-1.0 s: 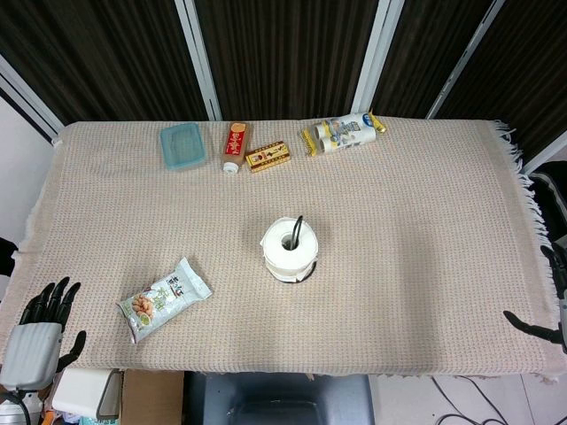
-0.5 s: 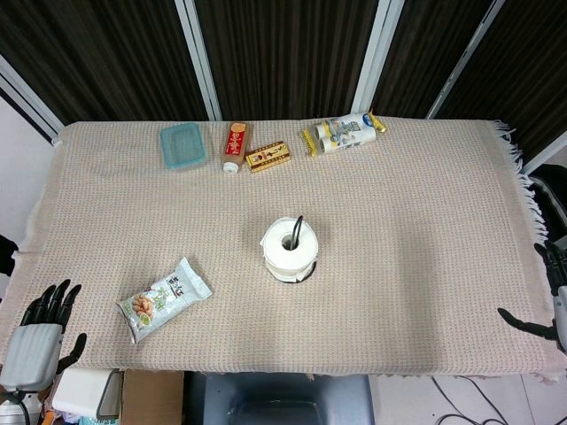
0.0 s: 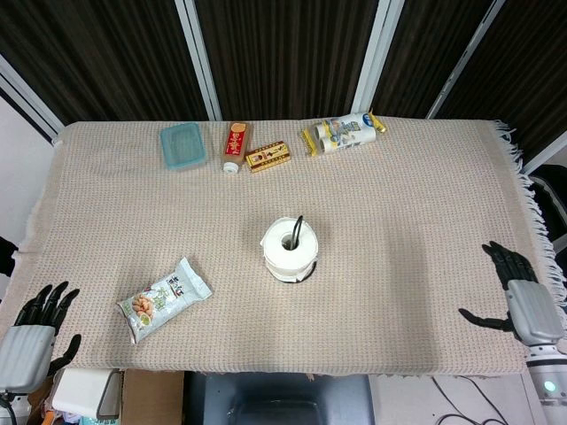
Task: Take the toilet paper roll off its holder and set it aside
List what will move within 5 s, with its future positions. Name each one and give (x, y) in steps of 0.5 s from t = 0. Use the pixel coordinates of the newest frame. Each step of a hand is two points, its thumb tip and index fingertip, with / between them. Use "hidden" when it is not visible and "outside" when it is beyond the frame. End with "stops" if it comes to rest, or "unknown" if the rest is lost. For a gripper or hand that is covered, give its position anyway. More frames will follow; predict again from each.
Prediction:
white toilet paper roll: (290, 249) (290, 249) (290, 249) (290, 249) (285, 250) (282, 251) (280, 238) (293, 209) (324, 177) (394, 218) (403, 265)
black wire roll holder: (293, 252) (293, 252) (293, 252) (293, 252) (290, 252) (285, 252) (283, 250) stops
left robot hand: (79, 336)/(78, 290) (79, 337)/(82, 303) (85, 337)/(89, 304) (87, 341)/(93, 309) (91, 349)/(99, 319) (94, 355)/(103, 326) (100, 358)/(110, 329) stops
right robot hand: (460, 310)/(483, 246) (382, 291)/(392, 229) (345, 284)/(352, 224) (314, 280)/(318, 222) (292, 278)/(296, 221) (281, 275)/(290, 222) (279, 262)/(290, 208) (290, 239)/(305, 173) (317, 215)/(342, 137) (386, 248)/(409, 186) (399, 289)/(412, 236)

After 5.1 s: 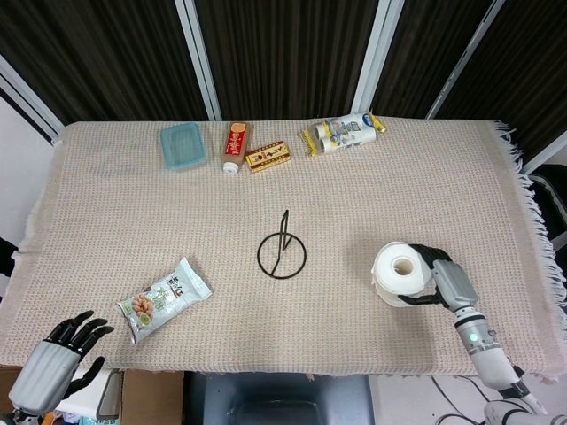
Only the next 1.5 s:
left robot hand: (102, 358)/(112, 328) (98, 356)/(107, 327) (87, 352)/(95, 322) (80, 350)/(87, 319)
right robot hand: (399, 297)/(408, 245) (421, 297)/(433, 236) (460, 295)/(480, 231) (485, 296)/(511, 233)

